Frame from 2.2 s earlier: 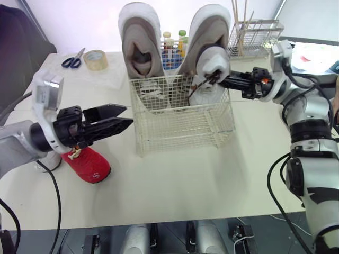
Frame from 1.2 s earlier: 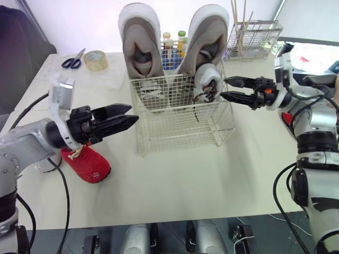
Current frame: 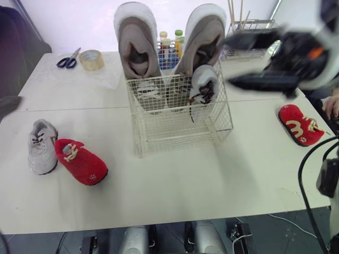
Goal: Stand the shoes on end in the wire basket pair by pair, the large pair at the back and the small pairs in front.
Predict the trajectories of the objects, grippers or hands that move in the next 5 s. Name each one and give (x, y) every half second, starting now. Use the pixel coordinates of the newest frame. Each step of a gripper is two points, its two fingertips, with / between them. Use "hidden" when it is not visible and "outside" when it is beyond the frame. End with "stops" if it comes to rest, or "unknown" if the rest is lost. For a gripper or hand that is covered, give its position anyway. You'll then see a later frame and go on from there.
small white sneaker: (203, 92) (206, 91) (205, 92) (207, 92) (209, 92) (208, 92) (211, 93) (214, 93) stops
small white sneaker: (43, 147) (44, 146) (43, 147) (43, 147) hidden (112, 31) (135, 48) (157, 65) (169, 78) (167, 87) (164, 95)
small red shoe: (300, 126) (303, 127) (302, 127) (302, 128) (301, 129) (302, 129) (306, 130) (310, 132) (312, 133) stops
small red shoe: (81, 162) (82, 161) (81, 161) (82, 160) (84, 159) (85, 159) (87, 157) (90, 156) (92, 155) stops
left gripper: (22, 98)/(16, 97) (33, 138)/(28, 137) (37, 138)/(35, 139) (41, 139)/(42, 142) outside (114, 54)/(101, 39) (135, 61)/(122, 50) (155, 68)/(143, 62) (164, 75)/(150, 70) (157, 82)/(135, 72) (149, 89)/(121, 75)
right gripper: (227, 80)/(221, 42) (208, 147)/(192, 107) (213, 163)/(195, 122) (216, 147)/(203, 106) (214, 111)/(208, 78) (224, 97)/(219, 72) (233, 105)/(231, 84) (242, 112)/(243, 96) (248, 115)/(252, 102) (249, 111)/(255, 100) (250, 106)/(258, 97)

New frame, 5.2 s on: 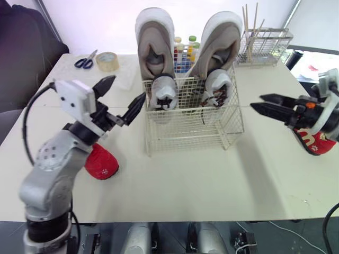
small white sneaker: (216, 95) (213, 95) (210, 95) (209, 95) (207, 95) (206, 93) (205, 91) (206, 89) hidden (207, 90) (210, 90)
small white sneaker: (163, 98) (161, 99) (159, 100) (157, 101) (156, 100) (153, 99) (151, 98) (151, 96) (151, 95) (152, 95) hidden
small red shoe: (313, 133) (310, 132) (307, 131) (305, 130) (294, 115) (248, 48) (210, 54) (191, 124) (185, 127) (178, 110) (170, 80)
small red shoe: (95, 156) (93, 158) (92, 160) (90, 161) (89, 162) (87, 162) (85, 162) (83, 161) (83, 161) (85, 159) (86, 157)
left gripper: (146, 92)/(115, 76) (183, 144)/(158, 120) (212, 184)/(191, 156) (206, 185)/(186, 160) (193, 183)/(174, 161) (152, 163)/(136, 146) (119, 139)/(108, 124) (126, 130)/(125, 112) (163, 141)/(162, 125) (165, 126)/(159, 120) (161, 104)/(154, 104)
right gripper: (250, 105)/(259, 96) (288, 129)/(303, 124) (312, 148)/(332, 144) (298, 141)/(319, 138) (290, 124)/(306, 119) (255, 65)/(257, 54) (230, 64)/(217, 40) (220, 117)/(195, 80) (211, 118)/(188, 84) (220, 101)/(204, 76) (222, 81)/(218, 69)

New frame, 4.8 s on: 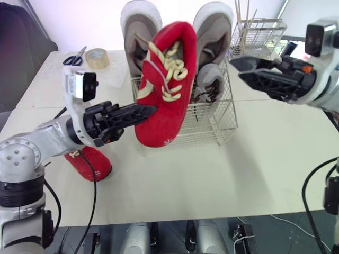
small red shoe: (167, 86) (176, 70) (176, 73) (176, 73) (183, 78) (185, 76) (224, 65) (209, 99) (207, 108) (210, 113) (195, 119)
left gripper: (157, 108)/(150, 107) (166, 97)/(158, 99) (166, 99)/(159, 99) (166, 98)/(159, 99) (172, 102)/(164, 100) (174, 102)/(164, 93) (148, 120)/(143, 105) (148, 122)/(142, 110) (146, 119)/(141, 109) (150, 119)/(144, 111) (151, 119)/(145, 110)
right gripper: (238, 75)/(229, 61) (198, 89)/(201, 81) (194, 85)/(199, 80) (199, 83)/(201, 80) (196, 88)/(202, 83) (192, 83)/(200, 80) (229, 70)/(236, 64) (216, 104)/(221, 97) (215, 116)/(220, 103) (222, 120)/(224, 102) (224, 120)/(229, 104)

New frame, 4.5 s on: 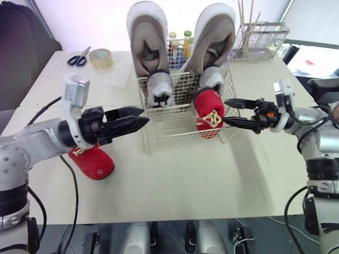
small white sneaker: (211, 91) (209, 92) (210, 93) (210, 93) (211, 93) (214, 94) (217, 96) stops
small red shoe: (210, 113) (195, 119) (193, 120) (193, 120) (194, 120) (207, 119) (220, 119) (213, 120) (206, 122) (201, 124) (203, 122)
left gripper: (150, 119)/(144, 111) (151, 119)/(145, 110) (153, 117)/(148, 109) (156, 114)/(151, 107) (159, 112)/(154, 105) (164, 111)/(159, 105) (169, 110)/(164, 104) (166, 110)/(162, 104) (164, 110)/(160, 104) stops
right gripper: (222, 120)/(224, 102) (224, 120)/(229, 104) (218, 118)/(222, 105) (209, 117)/(212, 106) (200, 115)/(202, 107) (213, 118)/(218, 111) (225, 121)/(233, 115) (223, 121)/(232, 113) (221, 122)/(231, 111) (218, 122)/(228, 110) (214, 120)/(222, 110)

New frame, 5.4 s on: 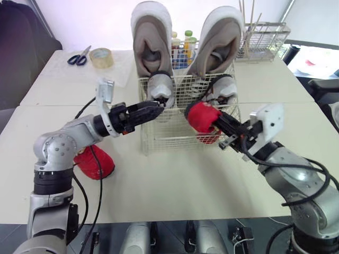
small red shoe: (204, 121) (222, 120) (220, 125) (219, 130) (212, 128) (204, 125) stops
small red shoe: (90, 156) (90, 156) (89, 156) (89, 157) (89, 157) (89, 157) (89, 157) (89, 156) (89, 155) (89, 154) (103, 140)
left gripper: (164, 108)/(160, 103) (169, 107)/(166, 103) (169, 107)/(166, 103) (169, 107)/(165, 103) (169, 107)/(165, 103) (169, 107)/(165, 103) (147, 105)/(138, 100) (97, 125)/(86, 121) (69, 158)/(64, 158) (80, 152)/(77, 151) (99, 137)/(95, 135)
right gripper: (210, 119)/(216, 111) (230, 121)/(236, 117) (227, 130)/(242, 122) (224, 139)/(247, 127) (225, 146)/(248, 135) (226, 152)/(248, 143) (209, 164)/(222, 148) (204, 189)/(201, 159) (210, 205)/(196, 167) (206, 201)/(196, 164) (208, 193)/(200, 159)

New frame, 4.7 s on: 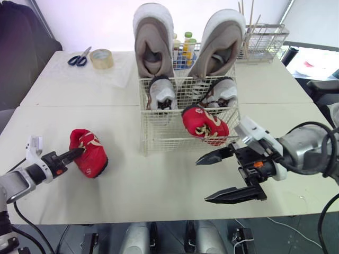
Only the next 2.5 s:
small red shoe: (88, 153) (113, 131) (138, 110) (158, 95) (159, 109) (159, 123)
left gripper: (84, 150)/(82, 149) (108, 128)/(104, 126) (132, 107)/(126, 103) (151, 93)/(143, 87) (152, 113)/(140, 100) (153, 132)/(137, 113)
right gripper: (204, 199)/(195, 164) (210, 188)/(203, 156) (215, 177)/(210, 148) (219, 169)/(216, 143) (222, 171)/(221, 149) (224, 174)/(226, 156)

